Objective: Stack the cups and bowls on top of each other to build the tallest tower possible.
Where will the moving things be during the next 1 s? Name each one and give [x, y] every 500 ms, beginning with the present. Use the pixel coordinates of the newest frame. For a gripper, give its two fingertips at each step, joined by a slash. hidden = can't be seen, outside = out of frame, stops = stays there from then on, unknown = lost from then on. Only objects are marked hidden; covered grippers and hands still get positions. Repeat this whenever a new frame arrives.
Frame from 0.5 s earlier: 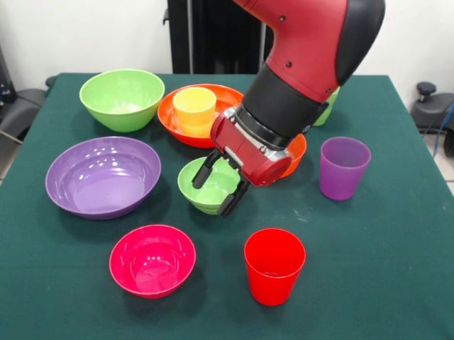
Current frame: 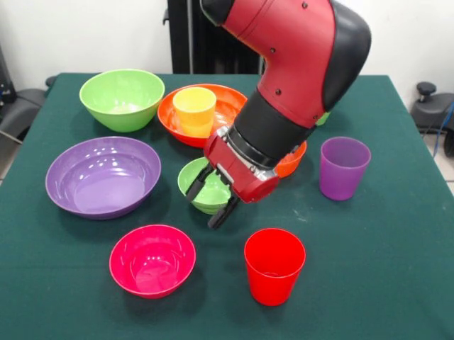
red cup: [275, 266] [275, 266] [297, 280]
gripper: [208, 224]/[191, 203] [219, 246]/[201, 224] [253, 272]/[234, 247]

